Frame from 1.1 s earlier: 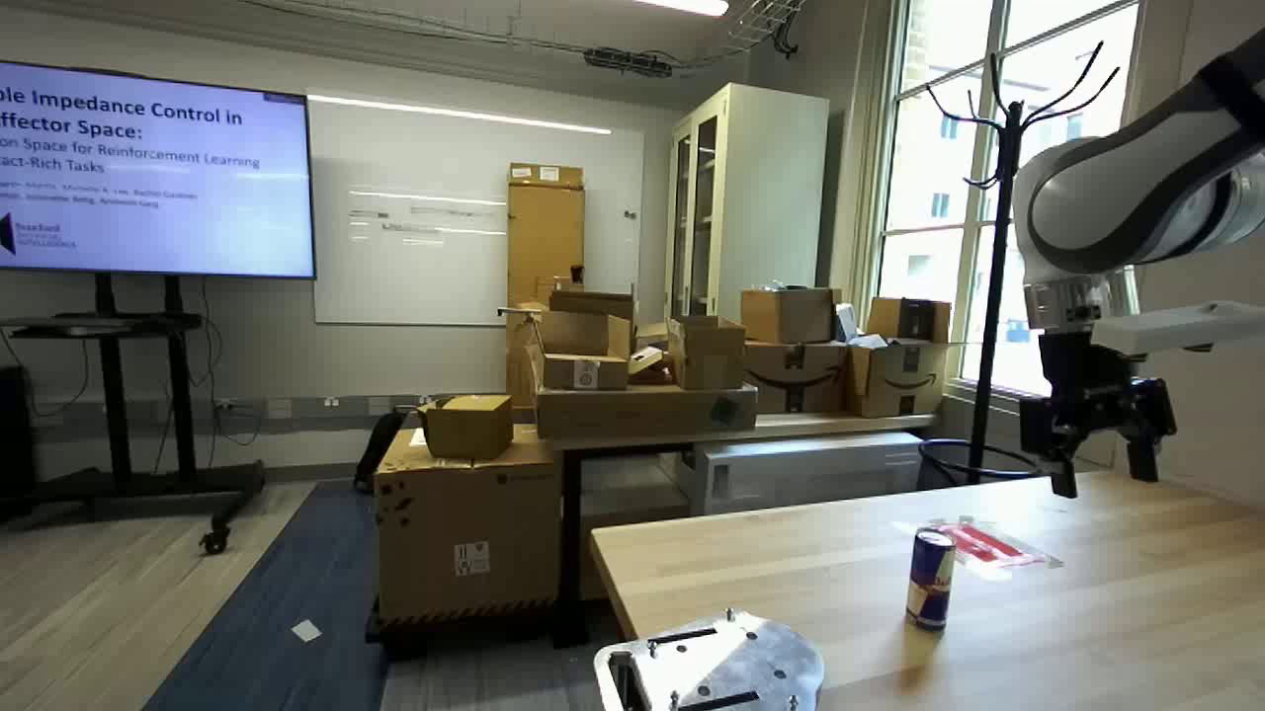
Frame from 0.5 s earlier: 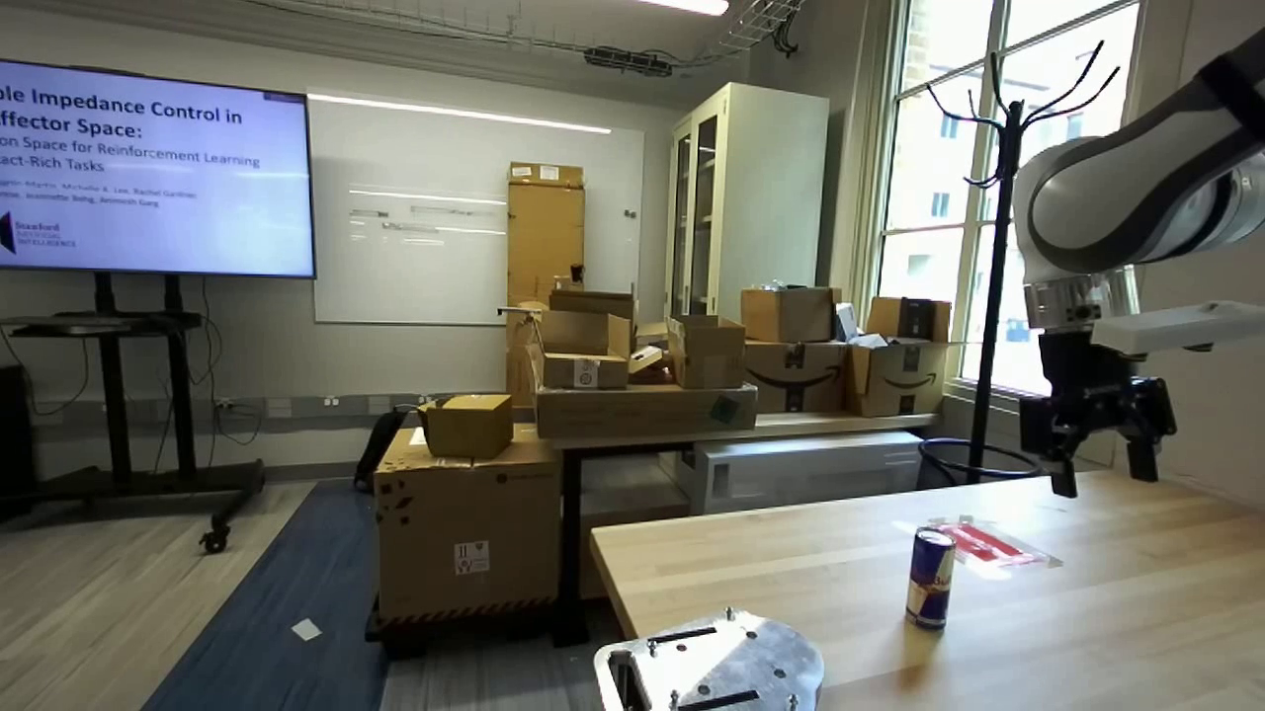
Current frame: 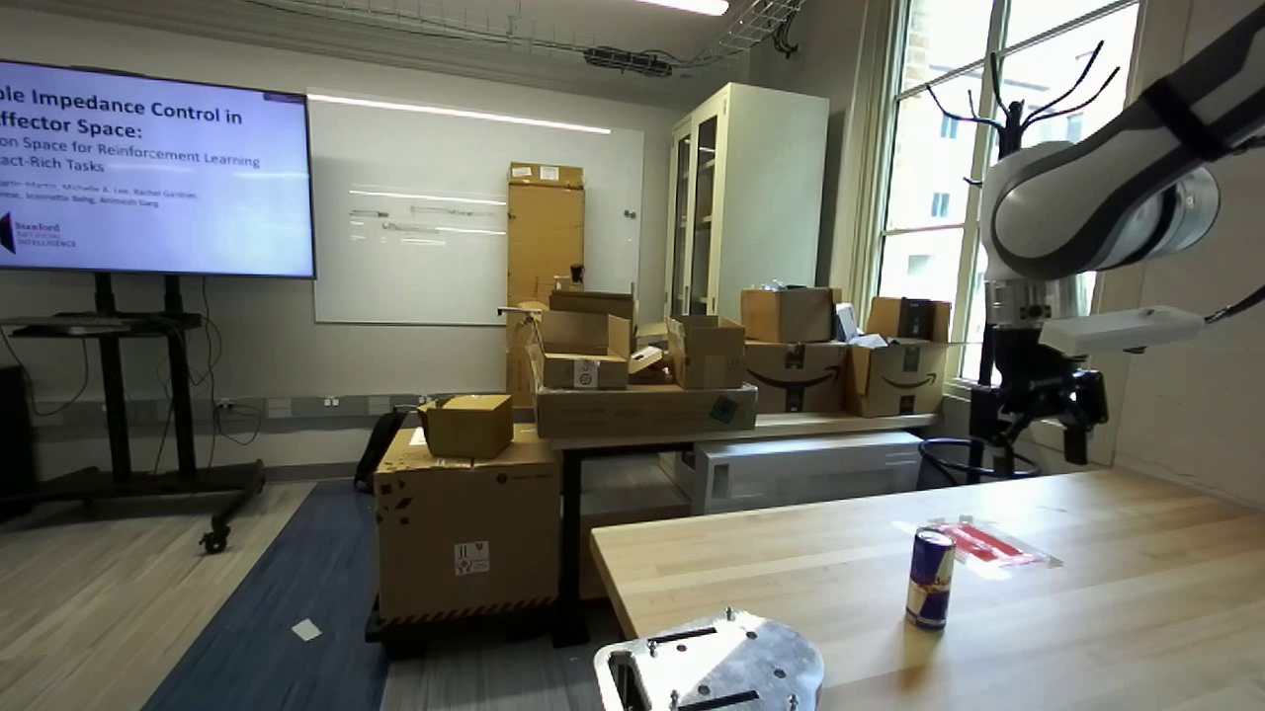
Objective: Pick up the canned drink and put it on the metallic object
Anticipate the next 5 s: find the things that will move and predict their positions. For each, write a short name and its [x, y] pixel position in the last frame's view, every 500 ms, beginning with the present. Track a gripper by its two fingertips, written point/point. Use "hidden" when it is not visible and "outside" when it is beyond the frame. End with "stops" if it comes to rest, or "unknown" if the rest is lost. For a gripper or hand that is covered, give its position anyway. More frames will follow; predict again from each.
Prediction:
blue and silver Red Bull can: [931, 579] [931, 579] [931, 579] [931, 579] [931, 579] [931, 579] [931, 578] [931, 575] [913, 553] [887, 522] [839, 552]
gripper: [1069, 462]/[1008, 476] [1006, 469]/[951, 481] [974, 497]/[926, 510] [954, 515]/[910, 527] [956, 532]/[913, 545] [955, 546]/[912, 559] [950, 556]/[917, 566] [946, 557]/[920, 565] [931, 525]/[906, 533] [901, 495]/[879, 507] [846, 522]/[830, 543]

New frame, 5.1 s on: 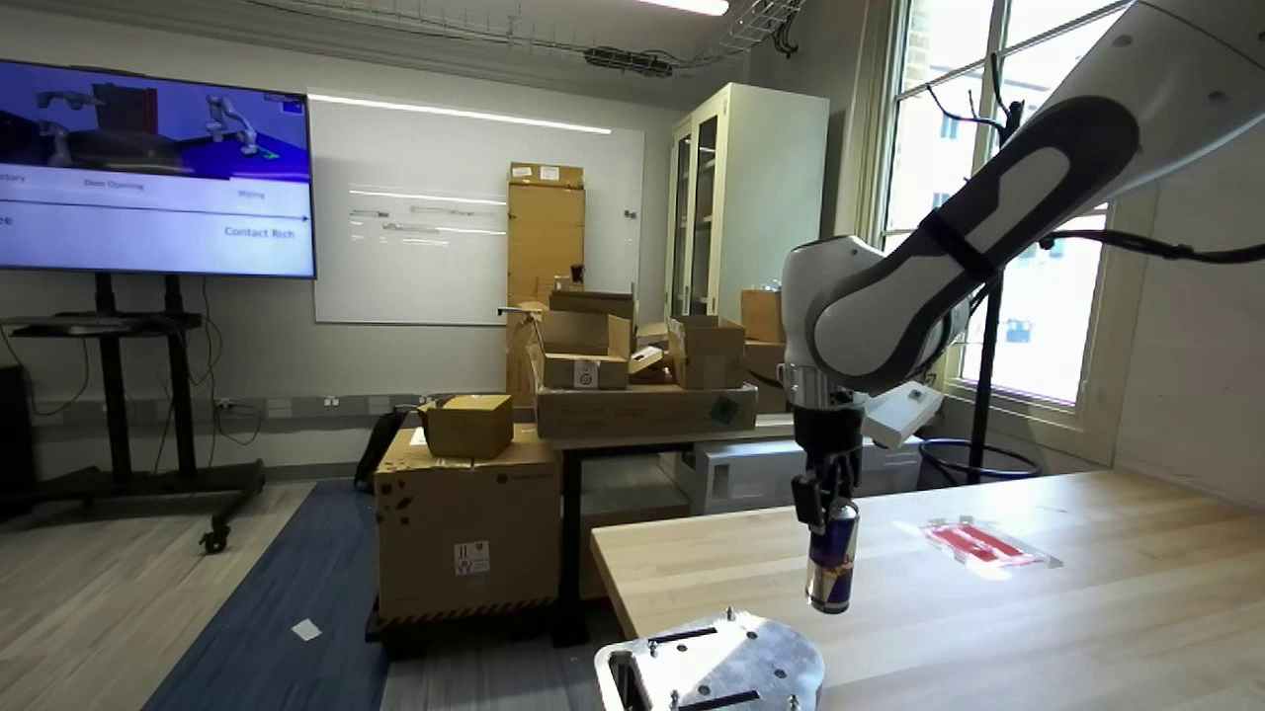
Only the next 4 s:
blue and silver Red Bull can: [832, 557] [802, 576] [765, 596] [740, 606] stops
gripper: [839, 524]/[824, 546] [809, 544]/[794, 567] [770, 562]/[755, 587] [743, 574]/[728, 599] [744, 568]/[725, 598] [747, 553]/[720, 592] [759, 477]/[729, 509] [884, 418]/[846, 438] [1024, 458]/[978, 471]

